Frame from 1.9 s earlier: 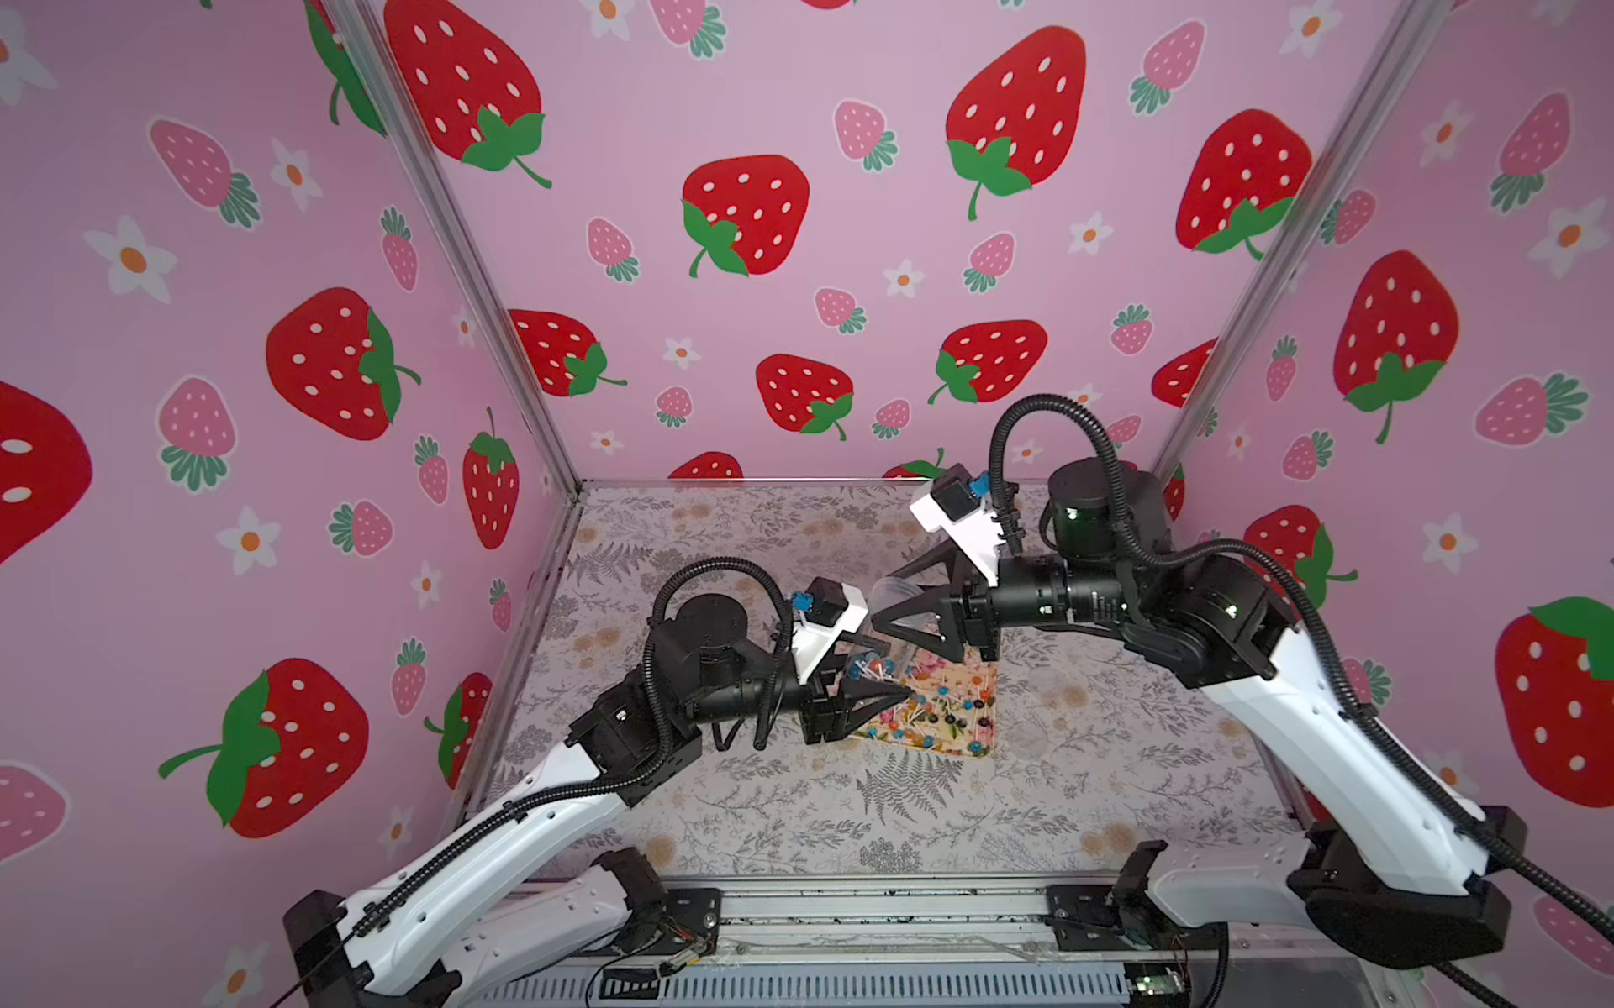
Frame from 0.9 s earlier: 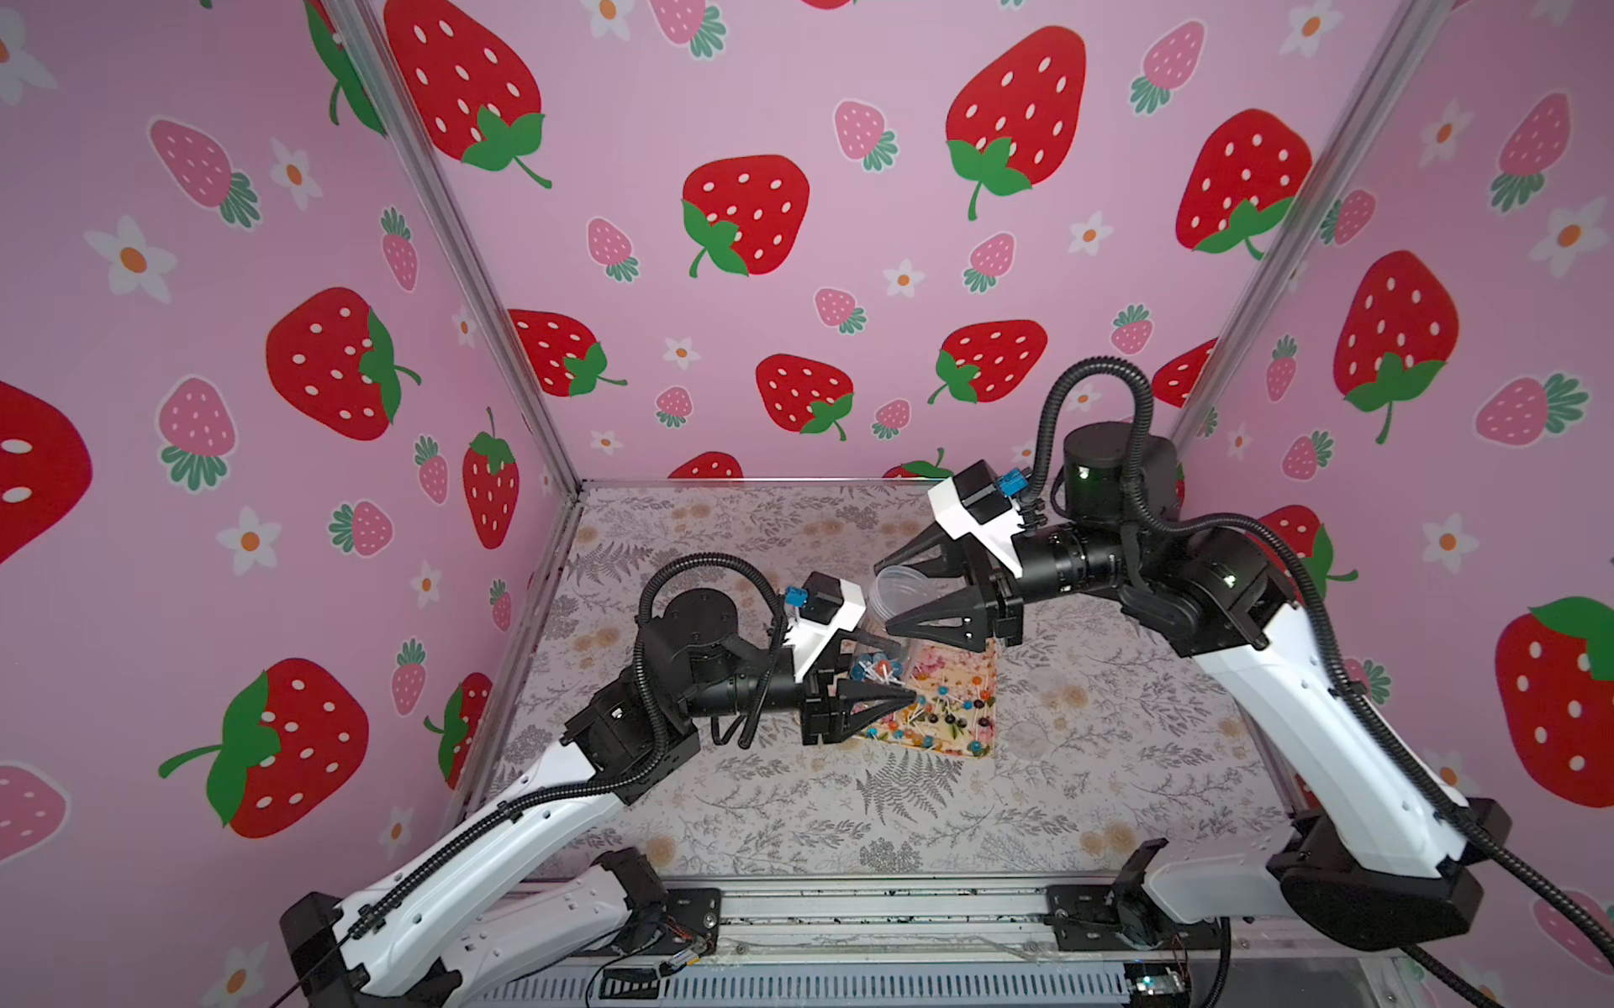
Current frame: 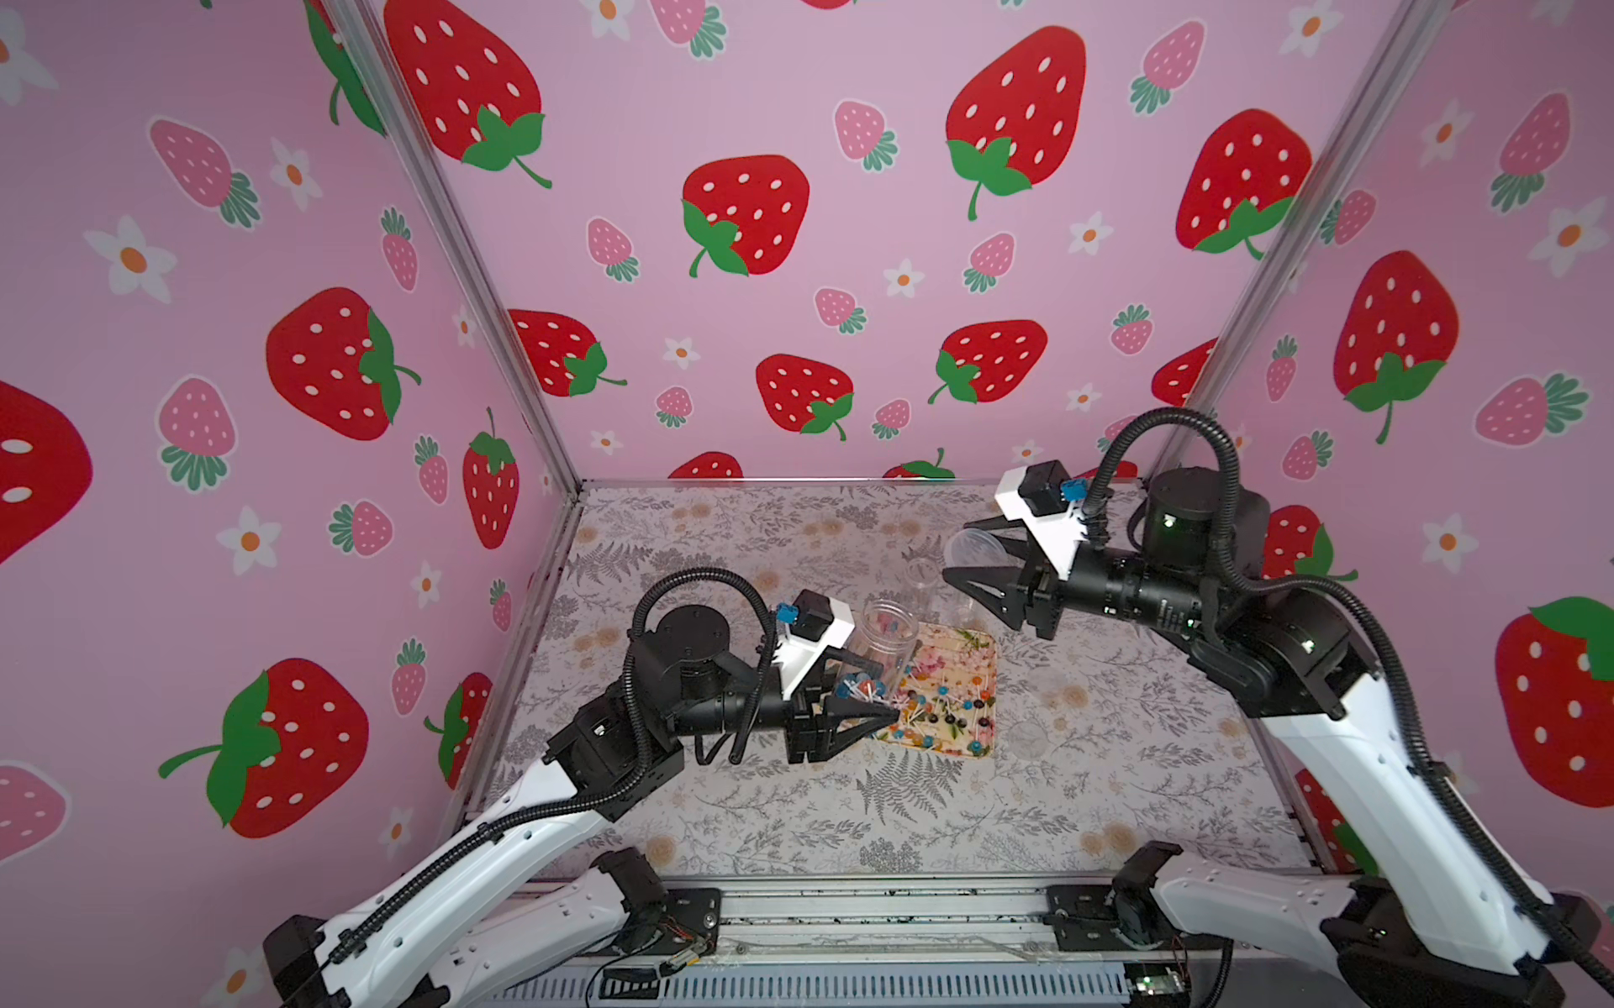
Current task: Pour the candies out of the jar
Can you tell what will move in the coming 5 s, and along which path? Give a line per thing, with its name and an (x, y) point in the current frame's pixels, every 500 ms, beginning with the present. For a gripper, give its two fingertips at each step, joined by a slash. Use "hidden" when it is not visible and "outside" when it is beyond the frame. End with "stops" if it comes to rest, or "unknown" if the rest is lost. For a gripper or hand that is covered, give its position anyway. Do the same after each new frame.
clear round jar lid: (971, 554) (1006, 607) (1032, 643) stops
robot's left gripper: (883, 671)/(897, 714) (879, 669)/(893, 711) (878, 667)/(892, 710) (877, 669)/(891, 713) (874, 674)/(888, 717) (866, 674)/(880, 718) (864, 679)/(879, 723) (866, 679)/(883, 720) (865, 690)/(887, 718) (851, 693)/(879, 713) (831, 715)/(860, 730)
robot's right gripper: (946, 572)/(965, 531) (991, 601)/(1022, 588) (1023, 630)/(1058, 624) (1030, 634)/(1064, 636) (1015, 635)/(1047, 636) (1010, 633)/(1044, 636) (1007, 631)/(1045, 635) (1020, 602)/(1062, 606) (1029, 636)/(1071, 640) (1039, 676)/(1081, 682) (1043, 692)/(1085, 699)

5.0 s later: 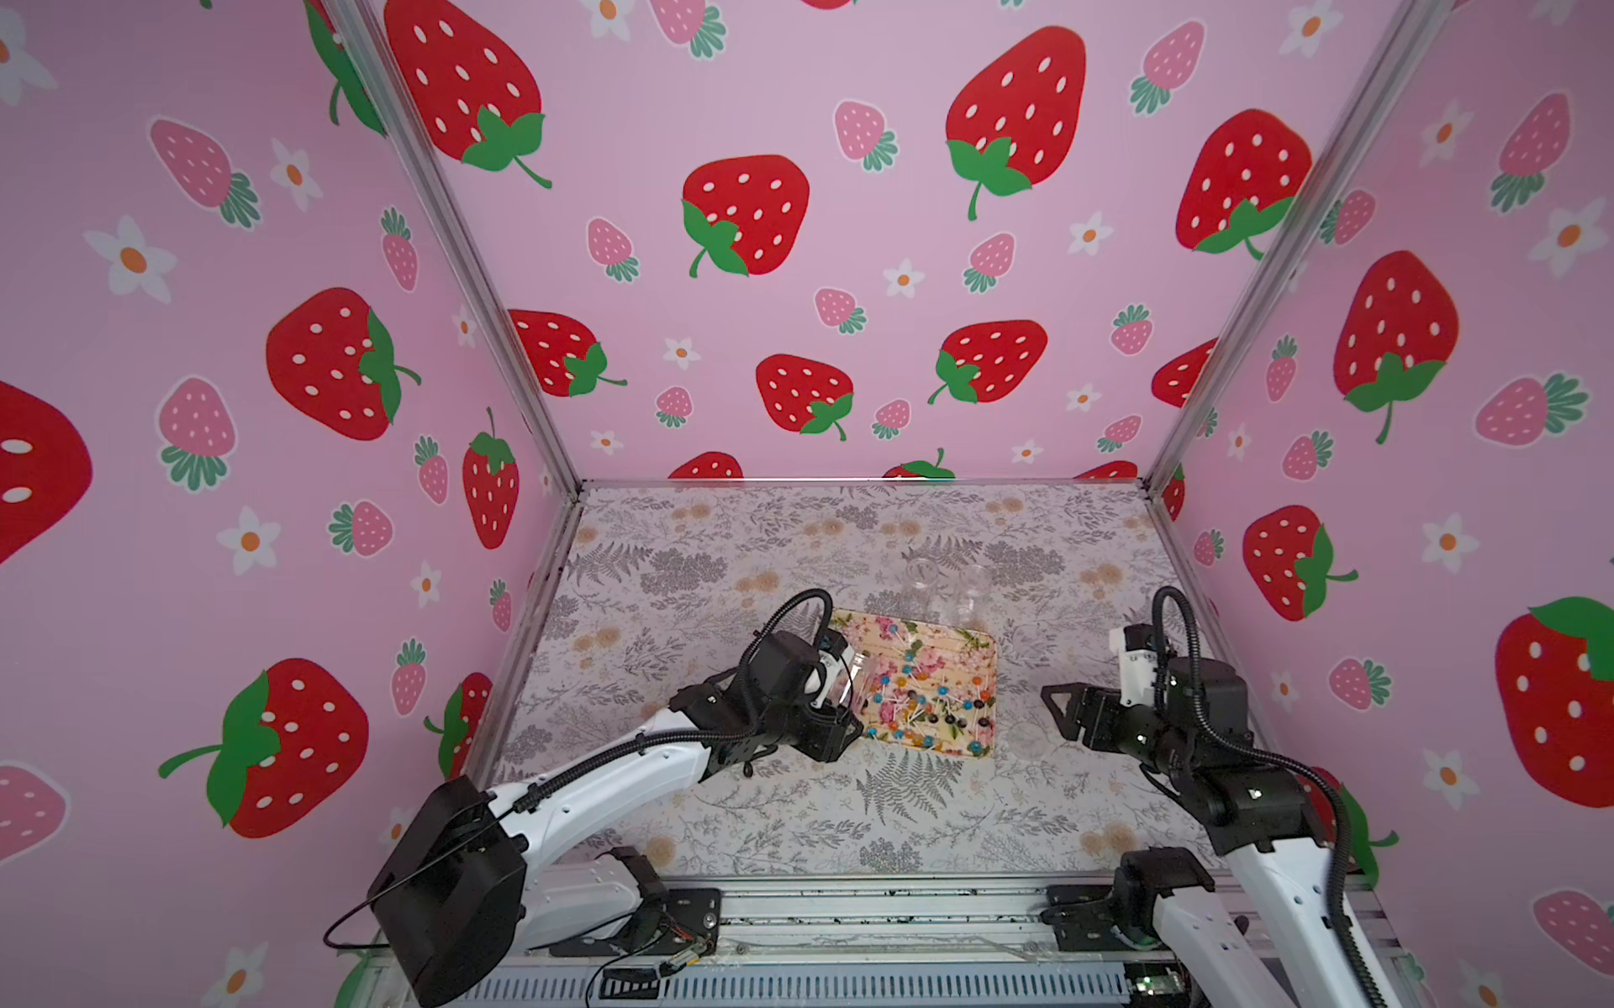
robot's left gripper: (831, 715)/(860, 730) (835, 700)/(865, 716) (819, 712)/(849, 730) (805, 708)/(833, 728) (788, 690)/(812, 715) (798, 664)/(812, 698) (803, 635)/(803, 672) stops
robot's right gripper: (1043, 692)/(1085, 699) (1039, 700)/(1080, 707) (1030, 691)/(1068, 693) (1022, 695)/(1058, 696) (1022, 696)/(1058, 697) (1022, 704)/(1059, 706) stops

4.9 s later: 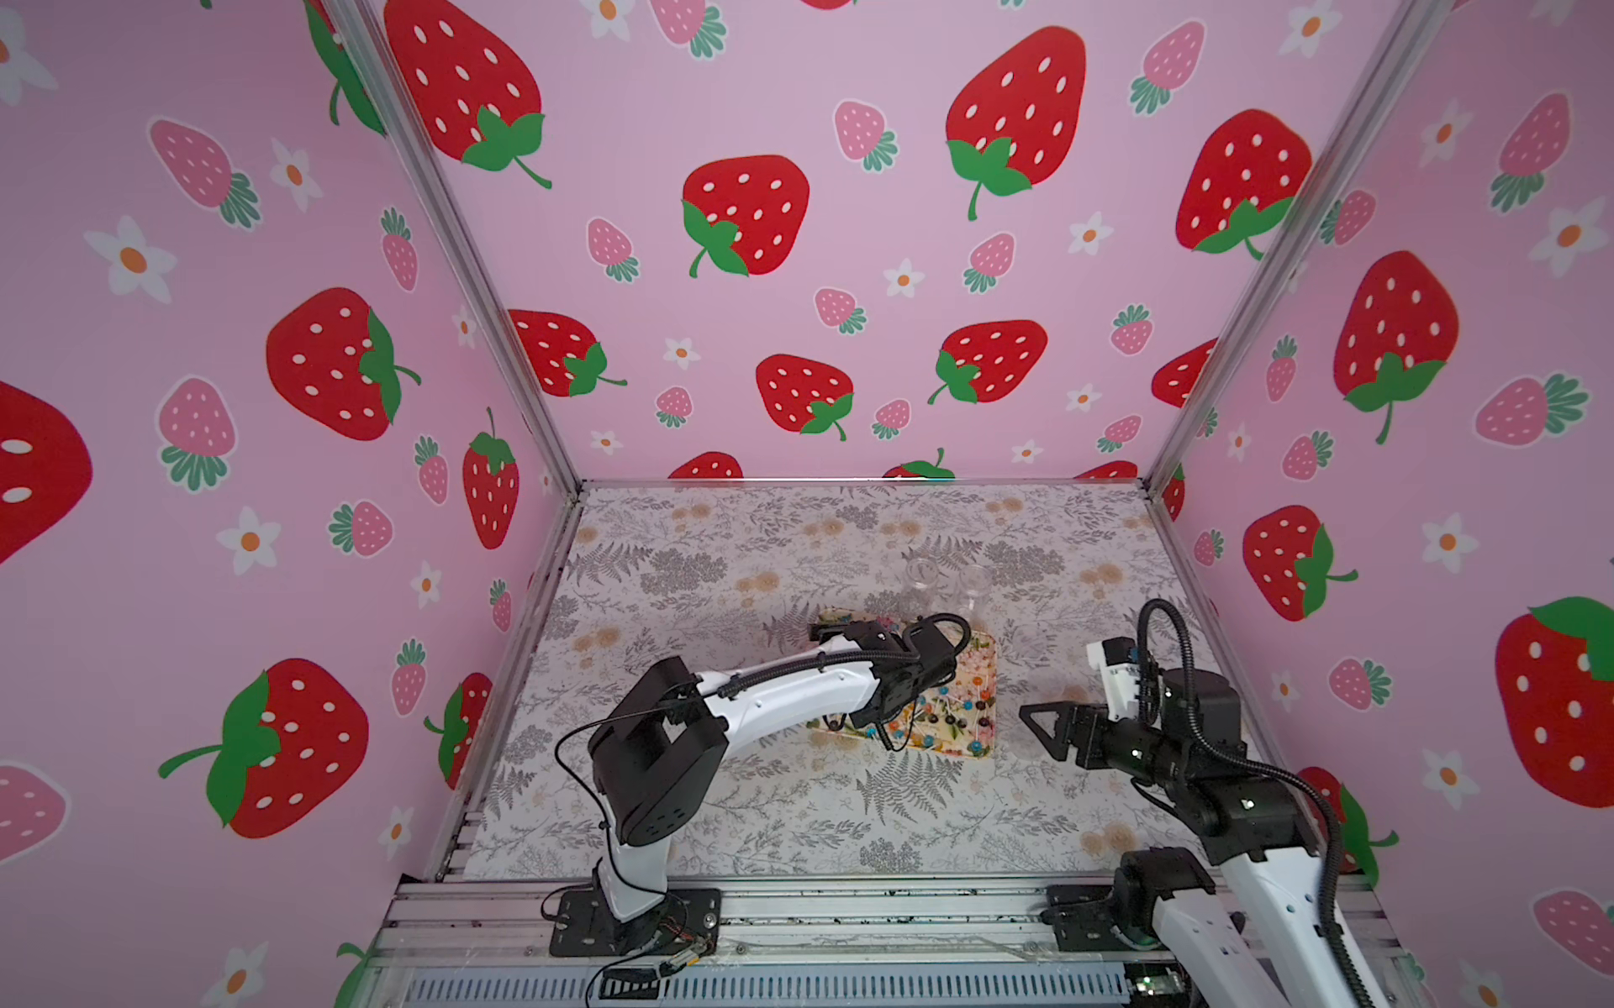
robot's left gripper: (813, 628)/(811, 667) (817, 628)/(837, 666) (826, 657)/(852, 691) (839, 666)/(860, 698) (824, 662)/(839, 698) (824, 656)/(844, 690) (832, 655)/(857, 687) (857, 653)/(875, 683) (873, 661)/(882, 691) (874, 666)/(882, 696) (880, 674)/(885, 704)
robot's right gripper: (1021, 711)/(1056, 714) (1018, 659)/(1046, 663) (991, 605)/(1011, 606) (992, 620)/(1013, 620) (994, 635)/(1015, 635) (997, 636)/(1017, 635) (993, 633)/(1011, 634) (960, 628)/(970, 626) (944, 621)/(950, 617) (925, 640)/(929, 632) (914, 650)/(916, 645)

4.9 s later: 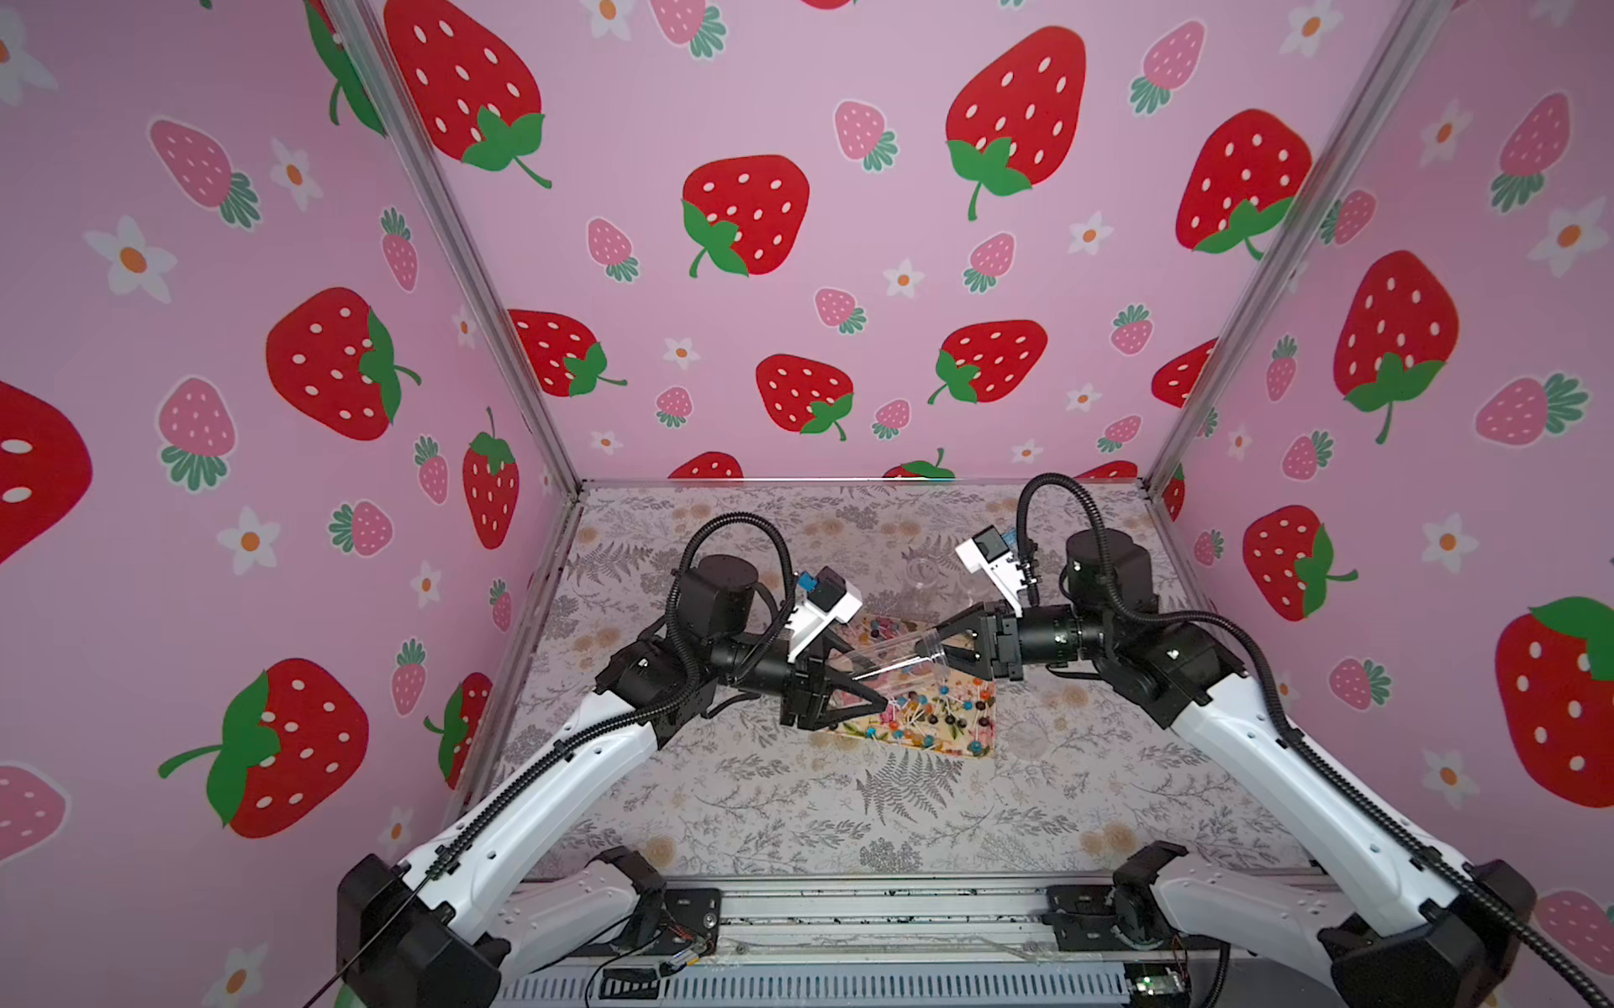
clear plastic jar: (895, 658) (905, 624) (915, 591) (916, 563) (889, 568) (870, 575) stops
robot's left gripper: (878, 673)/(884, 703) (871, 674)/(878, 704) (785, 627)/(831, 670) (750, 643)/(805, 670) (749, 654)/(804, 680) (748, 659)/(802, 686) (748, 660)/(803, 687) (749, 660)/(804, 687) (750, 661)/(805, 687) (748, 660)/(803, 685) (716, 647)/(779, 661)
robot's right gripper: (916, 650)/(919, 643) (903, 650)/(905, 648) (896, 588)/(899, 586) (911, 562)/(916, 560) (891, 546)/(896, 543) (879, 562)/(883, 559) (872, 564)/(875, 561) (863, 567)/(880, 554) (862, 560)/(882, 544) (864, 542)/(887, 526) (908, 522)/(935, 504)

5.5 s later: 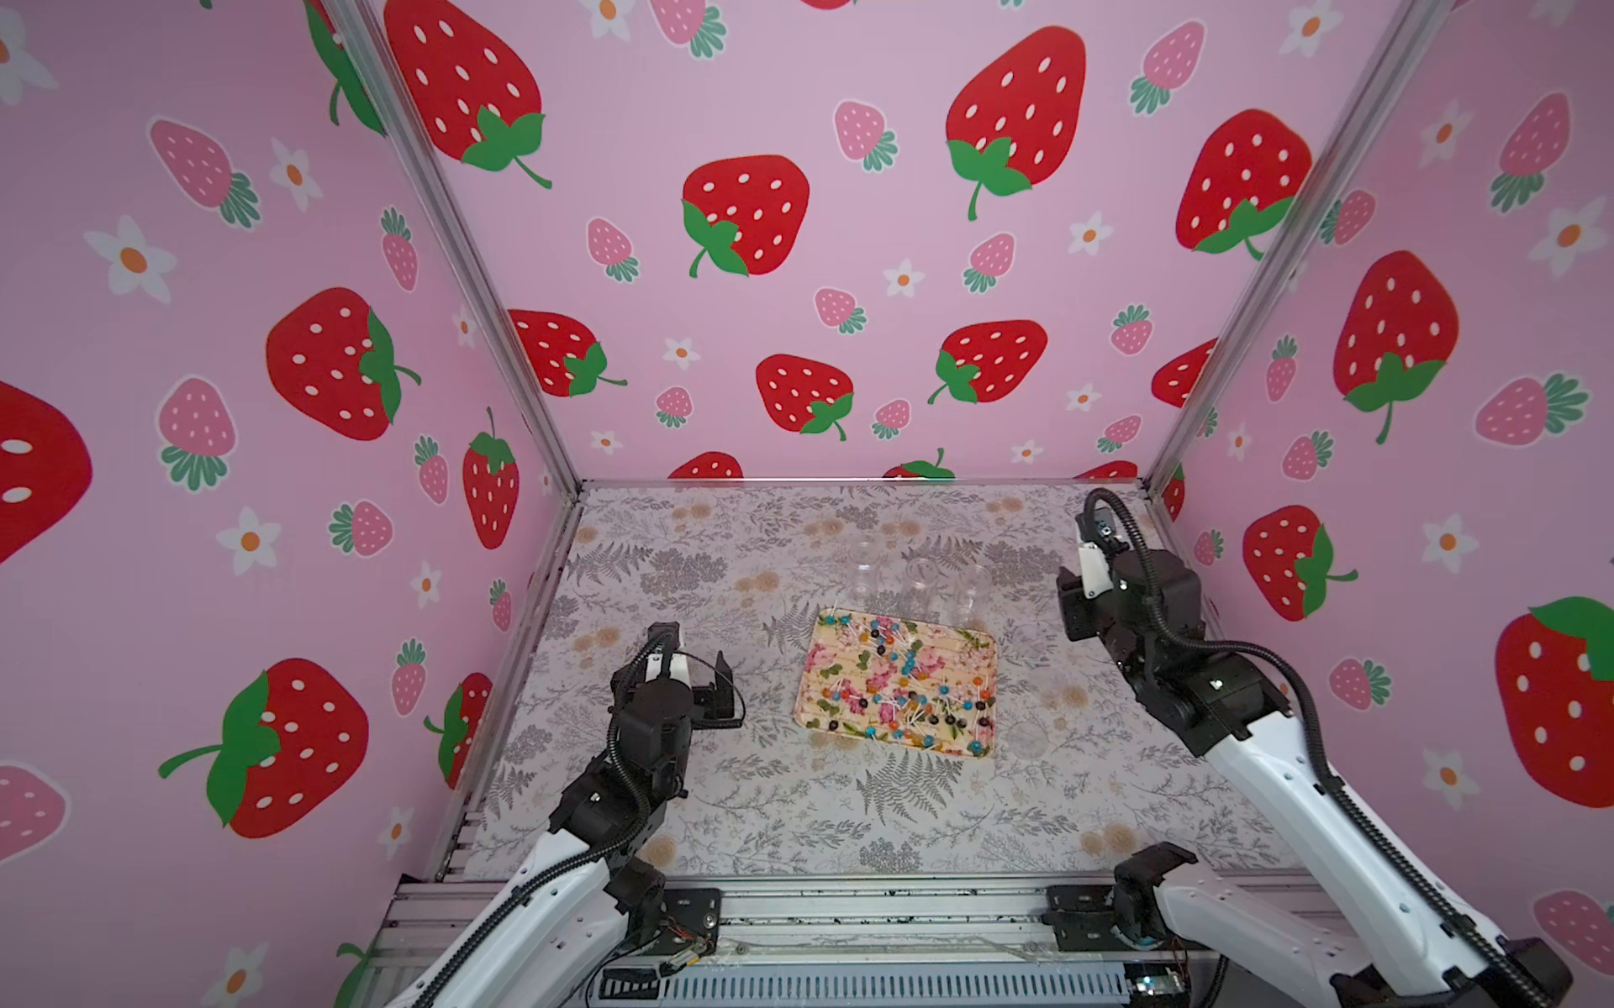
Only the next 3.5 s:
robot's left gripper: (646, 656)/(718, 655) (626, 648)/(698, 640) (611, 659)/(681, 645) (609, 675)/(674, 657) (605, 659)/(667, 639) (625, 637)/(685, 625) stops
robot's right gripper: (1062, 569)/(1102, 559) (1092, 637)/(1152, 636) (1089, 654)/(1166, 658) (1102, 663)/(1174, 672) (1100, 631)/(1168, 643) (1087, 611)/(1152, 620) stops

